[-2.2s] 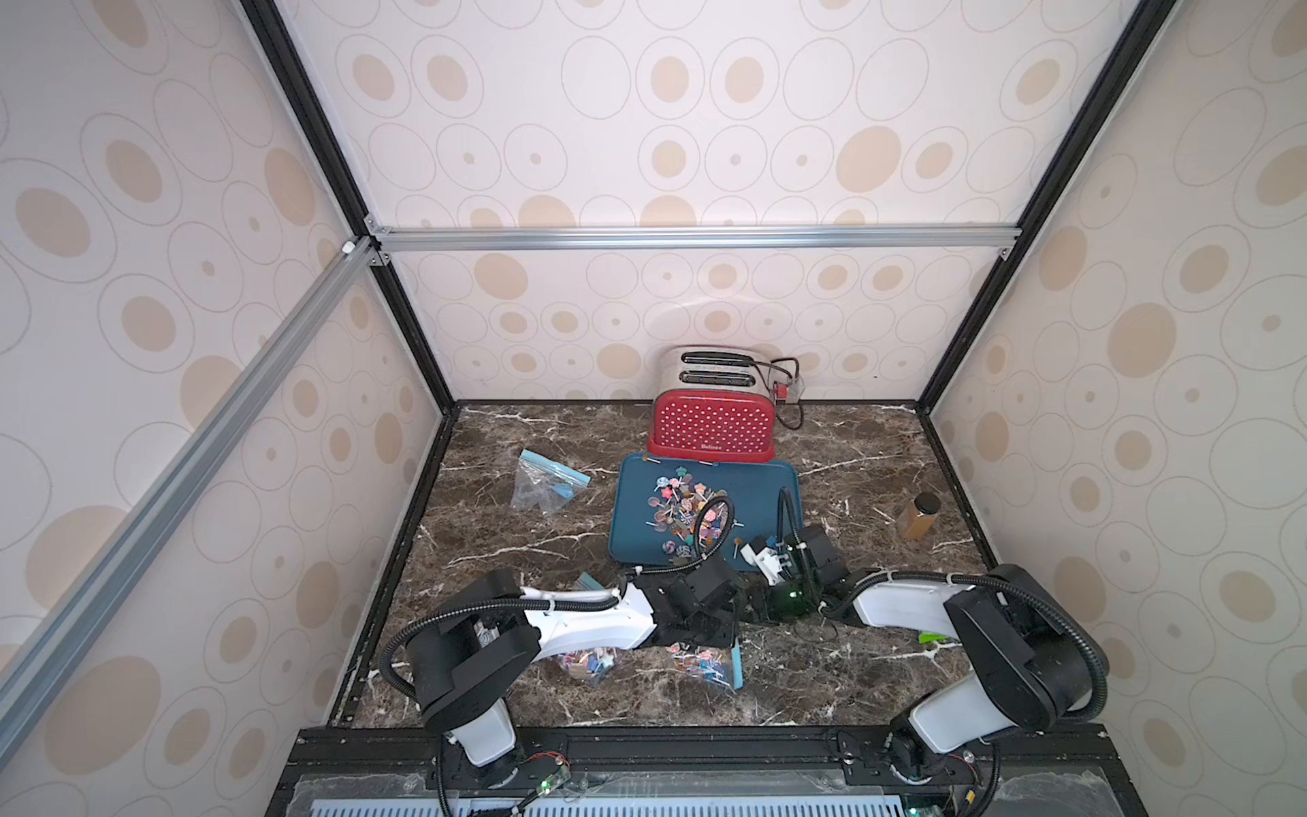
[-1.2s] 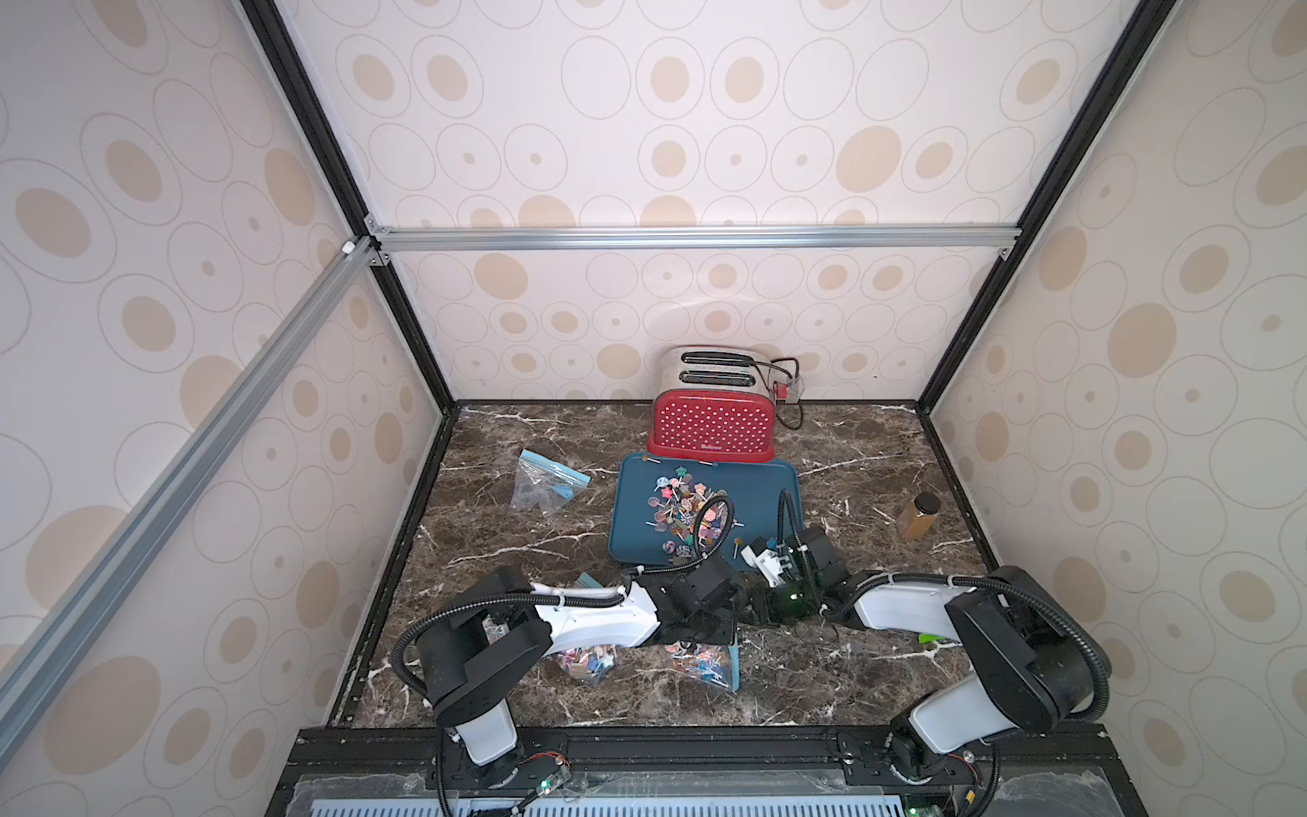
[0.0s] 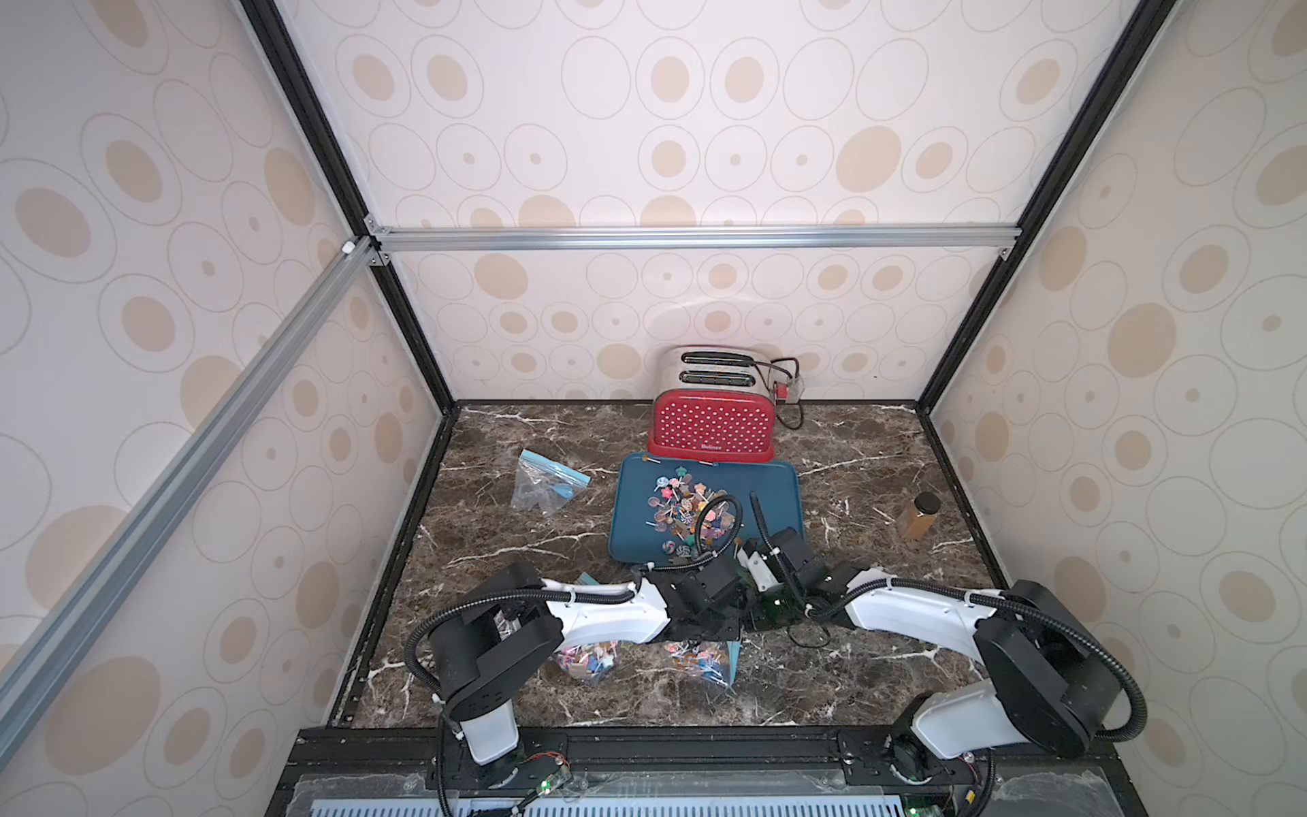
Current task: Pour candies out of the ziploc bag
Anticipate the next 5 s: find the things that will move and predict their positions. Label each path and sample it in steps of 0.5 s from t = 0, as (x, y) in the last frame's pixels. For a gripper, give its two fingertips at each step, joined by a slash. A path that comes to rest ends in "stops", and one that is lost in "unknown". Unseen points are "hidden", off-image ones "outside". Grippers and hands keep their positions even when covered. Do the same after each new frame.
clear ziploc bag with blue zipper: (707, 652) (709, 647) (713, 643) (716, 638) (721, 635) (726, 635) (729, 635) (729, 635) (729, 635) (729, 627) (729, 591)
left gripper: (735, 639)/(727, 641) (733, 633)/(725, 637) (737, 628)/(728, 632) (741, 622)/(731, 626) (746, 614)/(735, 618) (753, 603)/(740, 606) (749, 598)/(735, 600) (729, 604)/(713, 604) (718, 609)/(702, 609) (709, 614)/(699, 629) (683, 584)/(677, 602)
right gripper: (737, 621)/(741, 629) (739, 625)/(745, 633) (747, 622)/(753, 631) (755, 619)/(761, 628) (759, 621)/(766, 631) (758, 630)/(766, 641) (755, 634)/(764, 646) (747, 632)/(759, 644) (750, 628)/(761, 640) (743, 606)/(752, 616) (737, 562)/(745, 573)

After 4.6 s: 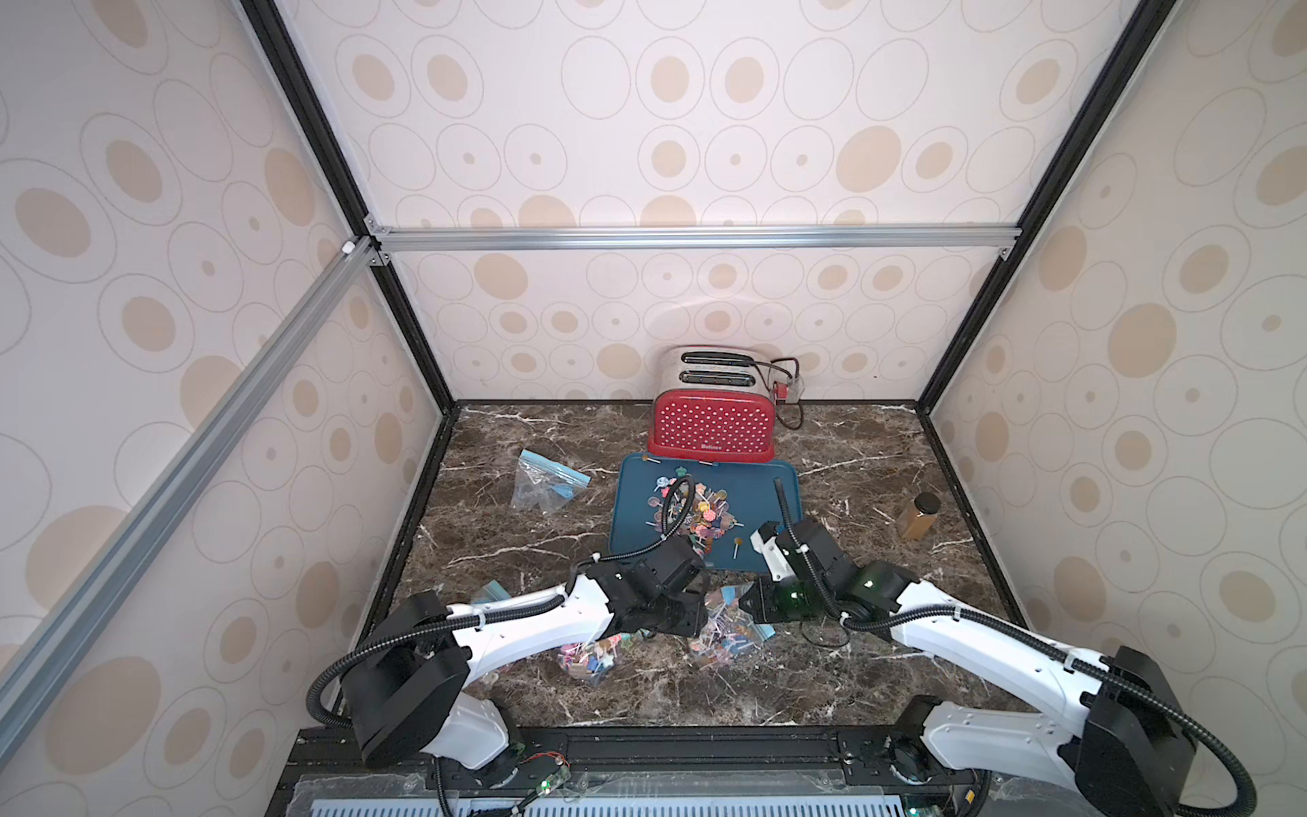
clear ziploc bag with blue zipper: (729, 625) (729, 582) (729, 552) (726, 577) (726, 596) (728, 604) (730, 612) (729, 597) (726, 568) (723, 539) (720, 511)
left gripper: (707, 615)/(698, 633) (677, 576)/(671, 595) (653, 544)/(649, 563) (653, 539)/(648, 558) (661, 545)/(655, 565) (681, 571)/(675, 587) (701, 596)/(695, 610) (710, 584)/(704, 596) (711, 547)/(706, 558) (712, 510)/(708, 520) (720, 481)/(715, 488)
right gripper: (741, 600)/(749, 611) (736, 553)/(744, 563) (730, 520)/(738, 530) (723, 546)/(731, 556) (722, 567)/(730, 577) (729, 581)/(737, 591) (736, 595)/(745, 605) (741, 582)/(748, 591) (744, 550)/(750, 559) (747, 519)/(751, 527) (746, 498)/(750, 506)

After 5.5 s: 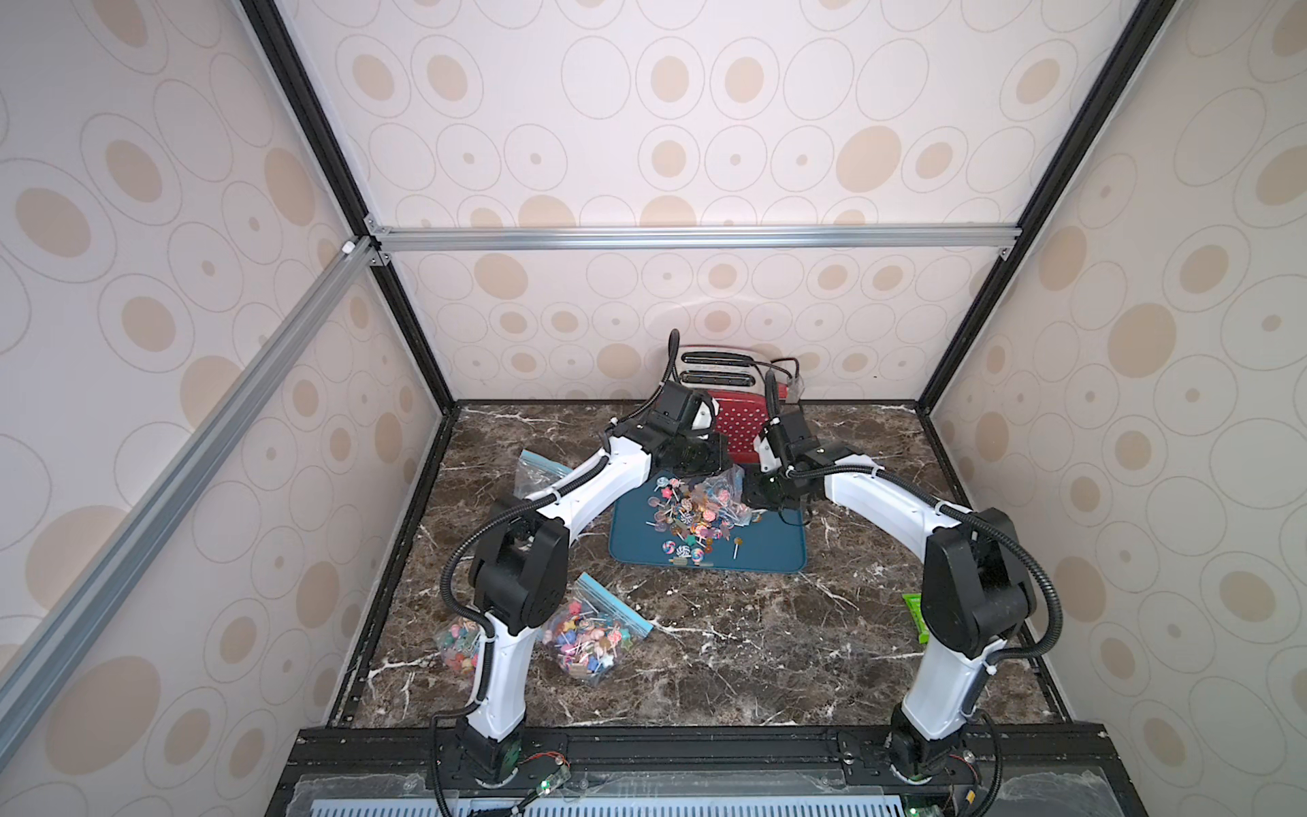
clear ziploc bag with blue zipper: (715, 496) (712, 493) (703, 494) (658, 488) (571, 465) (578, 459) (594, 457) stops
left gripper: (729, 464)/(723, 470) (724, 463)/(717, 468) (720, 463)/(712, 467) (681, 456)/(673, 461) (596, 430)/(587, 436) (595, 425)/(581, 436) (599, 421)/(581, 436) (580, 435)/(563, 447) (582, 576)/(560, 588) (587, 583)/(574, 590) (641, 586)/(631, 589)
right gripper: (743, 490)/(747, 498) (751, 496)/(756, 508) (761, 499)/(767, 516) (764, 504)/(771, 521) (766, 508)/(772, 524) (766, 513)/(772, 529) (765, 520)/(772, 535) (763, 535)/(771, 549) (754, 575)/(767, 589) (766, 588)/(780, 605) (771, 592)/(786, 608)

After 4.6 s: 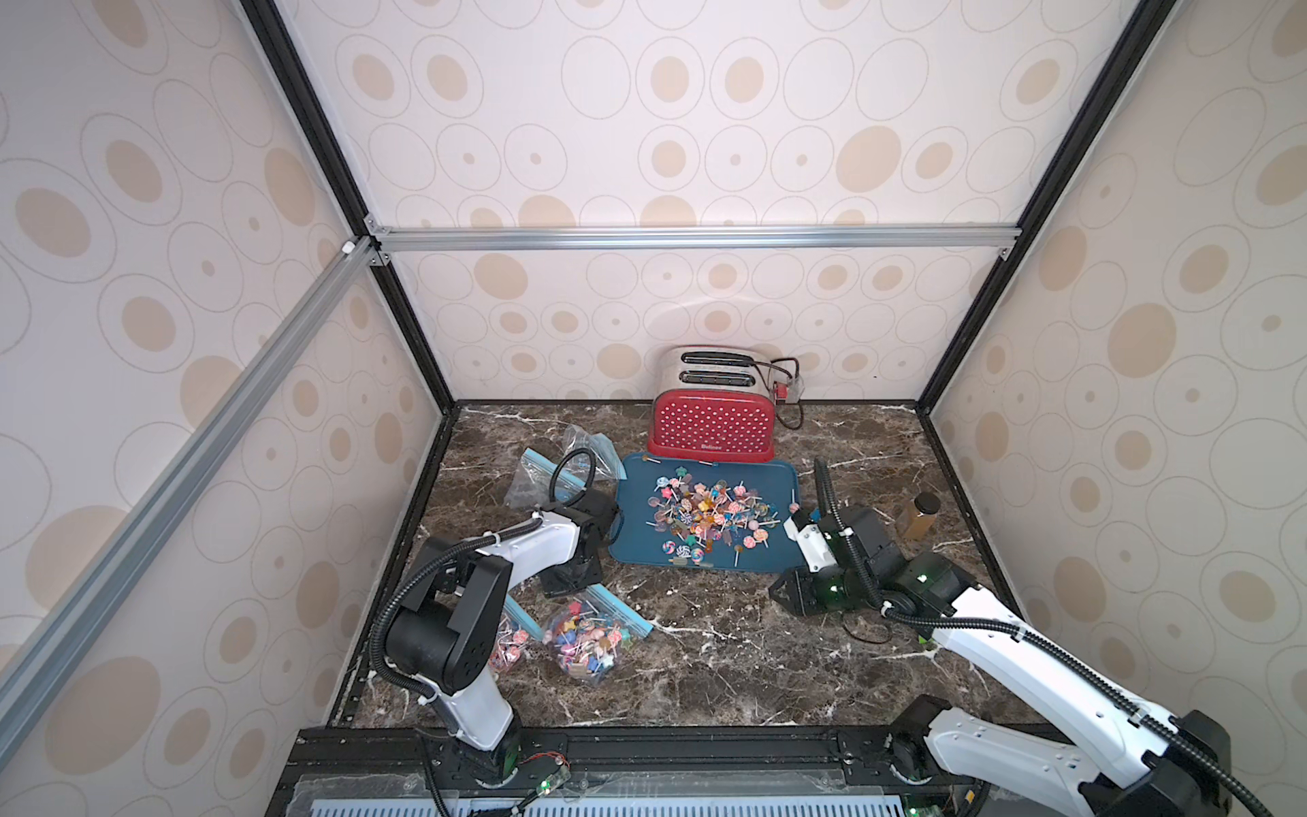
left gripper: (588, 584)/(576, 590) (649, 586)/(639, 588) (658, 607)/(645, 608) (660, 637)/(643, 637) (651, 654)/(635, 654) (649, 658)/(635, 658) stops
right gripper: (768, 590)/(782, 607) (772, 592)/(786, 609) (778, 592)/(792, 609) (782, 590)/(794, 609) (782, 588)/(796, 607) (782, 588)/(796, 607) (782, 588)/(796, 607) (782, 590)/(796, 608) (753, 597)/(766, 614) (716, 605)/(728, 620) (679, 613)/(690, 626)

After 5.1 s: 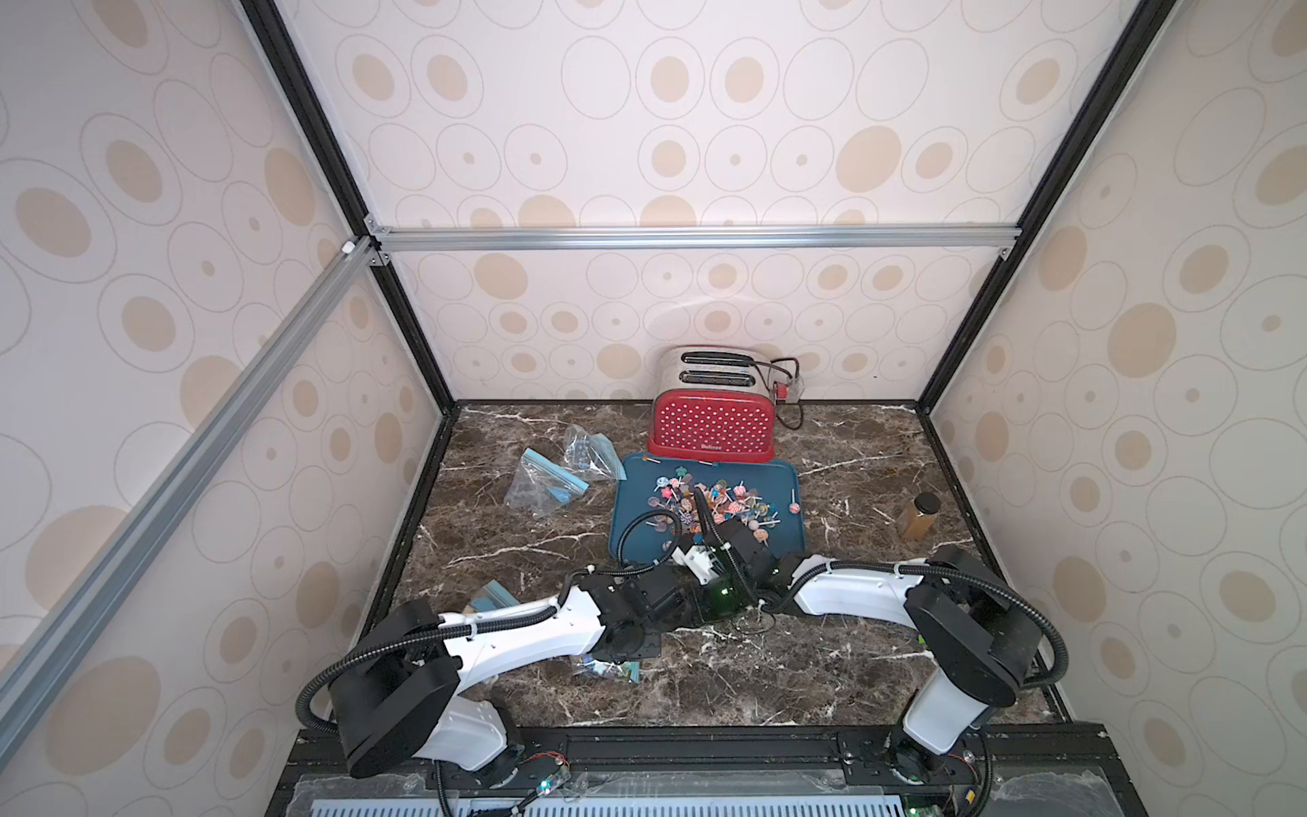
right gripper: (672, 615)/(682, 627) (664, 616)/(674, 628) (657, 616)/(667, 629) stops

